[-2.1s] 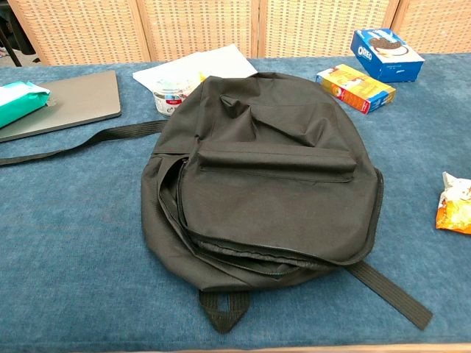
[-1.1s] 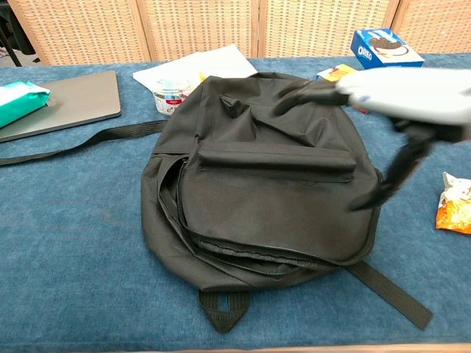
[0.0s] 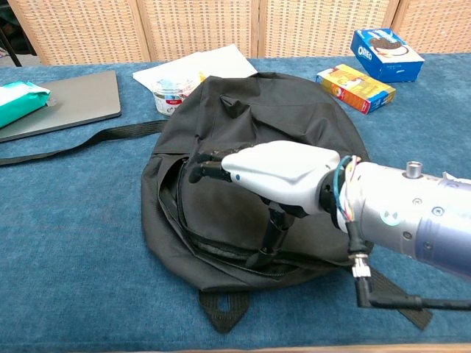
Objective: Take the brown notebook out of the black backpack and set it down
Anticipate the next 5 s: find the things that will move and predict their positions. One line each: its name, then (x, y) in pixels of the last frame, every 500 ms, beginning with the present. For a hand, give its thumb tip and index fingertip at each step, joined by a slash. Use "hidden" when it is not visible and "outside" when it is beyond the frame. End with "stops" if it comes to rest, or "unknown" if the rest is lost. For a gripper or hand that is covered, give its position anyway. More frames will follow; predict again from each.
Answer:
black backpack: (261, 185) (260, 185) (259, 184) (258, 182) (259, 182) (259, 181) (260, 179) (260, 179) (260, 177) (261, 175) (264, 172)
brown spiral notebook: hidden hidden (269, 184) (269, 184) (269, 184) (269, 184) (269, 184) (269, 184) (270, 182) (274, 179) (276, 174)
left robot hand: outside outside outside outside (83, 229)/(147, 158) (161, 241)/(224, 182) (211, 244)/(271, 190) (239, 244)/(296, 193) (258, 238)/(305, 197) (271, 231)/(312, 202) (271, 215)/(311, 195)
right robot hand: (247, 265)/(192, 181) (264, 233)/(220, 183) (264, 187)/(234, 158) (257, 142)/(238, 114) (258, 121)/(244, 92) (257, 117)/(243, 87) (256, 110)/(241, 80) (248, 113)/(234, 82) (250, 106)/(235, 75) (259, 99)/(243, 69) (262, 95)/(247, 65)

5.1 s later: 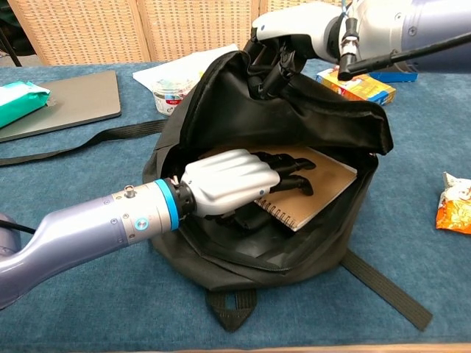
black backpack: (264, 172) (269, 167) (270, 165) (270, 162) (270, 162) (269, 163) (270, 165) (268, 171) (270, 179) (275, 186) (279, 190)
brown spiral notebook: (276, 173) (275, 159) (272, 154) (259, 151) (257, 141) (265, 125) (269, 72) (169, 36) (73, 68) (51, 121) (63, 151)
left robot hand: (271, 213)/(311, 193) (278, 187)/(313, 174) (280, 174)/(309, 166) (266, 158)/(292, 140) (248, 127)/(273, 99) (237, 88)/(260, 52) (199, 29)/(226, 13) outside outside (0, 82)/(0, 63) outside
right robot hand: (263, 94)/(247, 64) (255, 90)/(239, 60) (263, 84)/(248, 54) (280, 75)/(268, 47) (291, 75)/(281, 48) (297, 76)/(284, 53) (301, 80)/(288, 56) (306, 95)/(294, 69) (315, 136)/(294, 113) (366, 192)/(307, 147) (433, 226)/(333, 143)

